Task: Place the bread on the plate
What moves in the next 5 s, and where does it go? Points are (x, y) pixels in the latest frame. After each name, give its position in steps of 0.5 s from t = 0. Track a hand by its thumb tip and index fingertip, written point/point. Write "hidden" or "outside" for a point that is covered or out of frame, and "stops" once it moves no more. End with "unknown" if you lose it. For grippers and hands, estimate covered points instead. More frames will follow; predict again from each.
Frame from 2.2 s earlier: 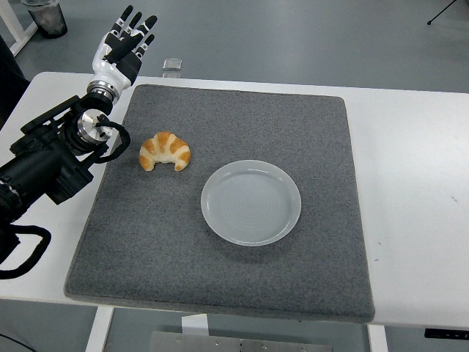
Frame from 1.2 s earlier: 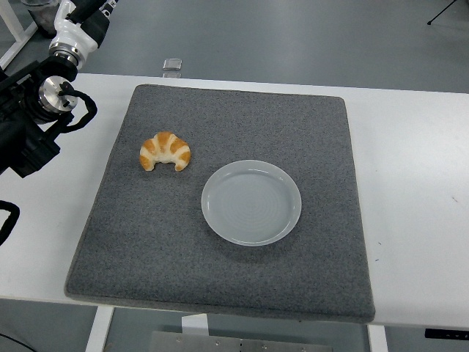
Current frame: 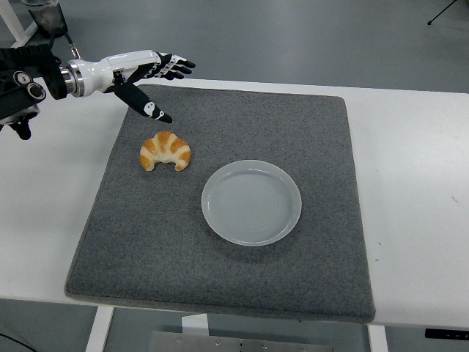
croissant: (165, 150) (165, 150) (165, 150) (165, 150) (165, 150) (165, 150) (164, 151) (165, 145) (166, 115) (181, 77) (219, 72)
white and black robot hand: (171, 121)/(194, 66) (152, 156)/(188, 112) (150, 160)/(185, 119) (158, 163)/(192, 124) (166, 173)/(199, 134) (169, 167)/(196, 135) (171, 166)/(194, 143) (174, 159)/(192, 144) (176, 127)/(193, 112) (192, 90)/(212, 74) (228, 89)/(255, 74)

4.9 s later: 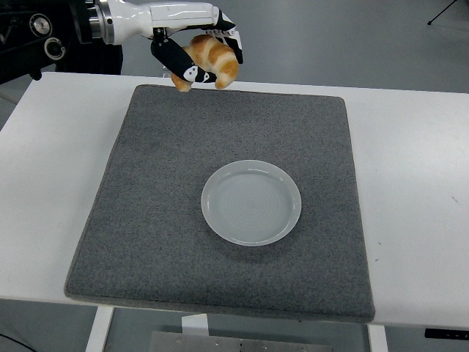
croissant: (206, 62) (243, 110) (259, 168) (253, 183) (249, 189) (245, 193) stops
white and black robot hand: (215, 78)/(241, 62) (252, 127)/(279, 114) (266, 183)/(291, 175) (260, 198)/(283, 191) (256, 203)/(278, 196) (252, 207)/(274, 200) (251, 210)/(280, 198) (262, 187)/(296, 154) (280, 149)/(315, 89) (241, 83)/(250, 35) (172, 16)/(146, 0)

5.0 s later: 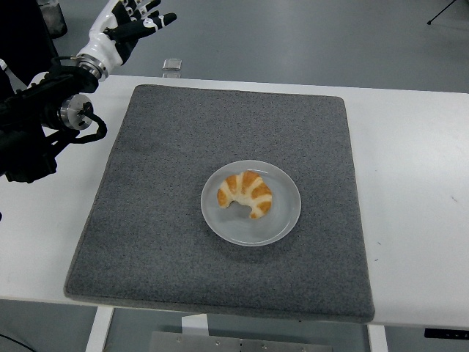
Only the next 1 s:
white and black robot hand: (175, 16)/(150, 0) (137, 10)/(105, 0) (135, 23)/(106, 19)

